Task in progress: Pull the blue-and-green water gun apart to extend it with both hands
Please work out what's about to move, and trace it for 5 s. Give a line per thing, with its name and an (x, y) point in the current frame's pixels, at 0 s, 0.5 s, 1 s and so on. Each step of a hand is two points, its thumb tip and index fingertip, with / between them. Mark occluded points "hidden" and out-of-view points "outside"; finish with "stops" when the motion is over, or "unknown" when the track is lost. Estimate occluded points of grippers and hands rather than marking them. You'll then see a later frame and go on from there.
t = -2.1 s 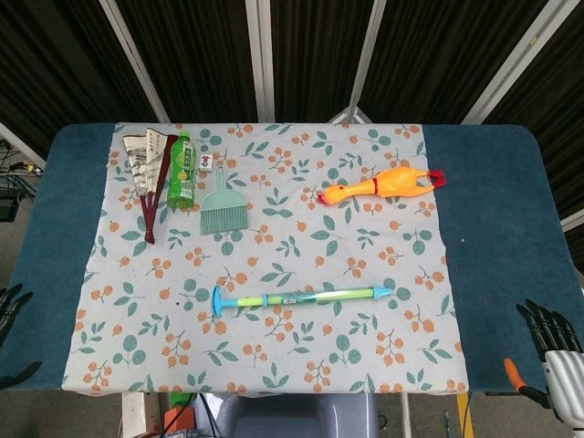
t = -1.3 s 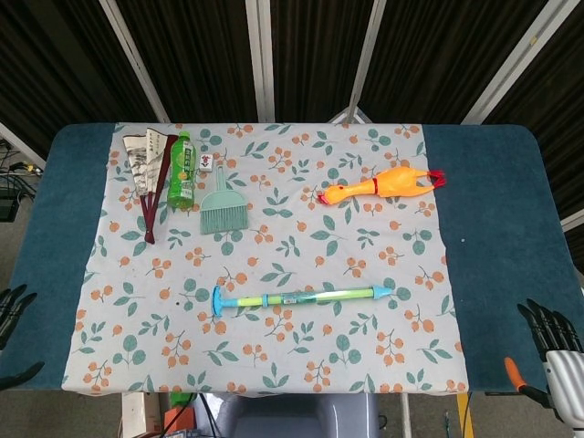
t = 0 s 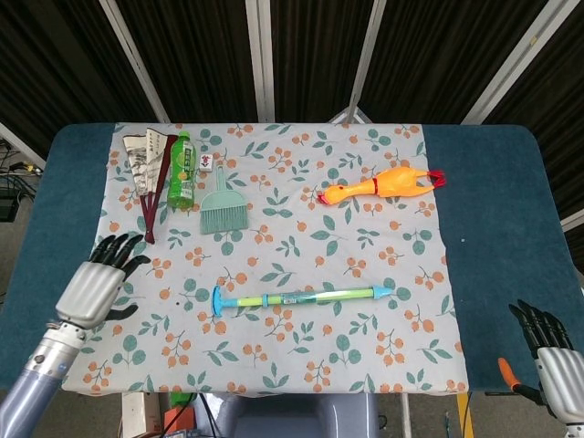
blue-and-green water gun: (301, 297) (301, 297) (301, 297) (301, 299) (300, 301) (298, 303) (292, 304) (286, 302) (296, 303) stops
left robot hand: (137, 307)/(150, 261) (203, 308)/(214, 276) (222, 310)/(230, 284) (226, 311)/(231, 291) (224, 310)/(228, 295) (222, 308)/(225, 296) (216, 305)/(219, 294) (211, 302)/(213, 291) (221, 304)/(223, 293) stops
right robot hand: (500, 359)/(509, 305) (499, 360)/(508, 306) (499, 360)/(508, 306) (499, 360)/(509, 306) (499, 360)/(509, 306) (499, 360)/(509, 306) (473, 349)/(480, 295) (430, 331)/(432, 277) (384, 326)/(381, 279) (366, 322)/(362, 291) (367, 320)/(363, 297)

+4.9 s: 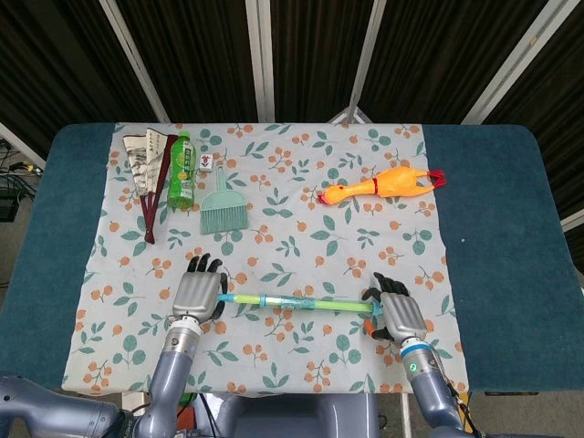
blue-and-green water gun: (298, 303) (299, 303) (299, 304) (299, 302) (297, 297) (297, 292) (295, 287) (294, 286) (289, 282) stops
left robot hand: (222, 303)/(224, 292) (223, 304)/(225, 293) (224, 305)/(226, 294) (223, 306)/(225, 295) (209, 304)/(211, 293) (190, 302)/(192, 291) (166, 299)/(167, 288) (158, 298)/(158, 287) (151, 305)/(155, 269) (144, 310)/(151, 255) (122, 318)/(125, 256)
right robot hand: (367, 320)/(363, 297) (368, 318)/(364, 294) (370, 316)/(369, 301) (372, 311)/(371, 297) (384, 303)/(382, 287) (404, 295)/(403, 280) (422, 289)/(421, 274) (428, 287)/(426, 273) (433, 290)/(440, 257) (439, 294)/(447, 250) (457, 307)/(464, 258)

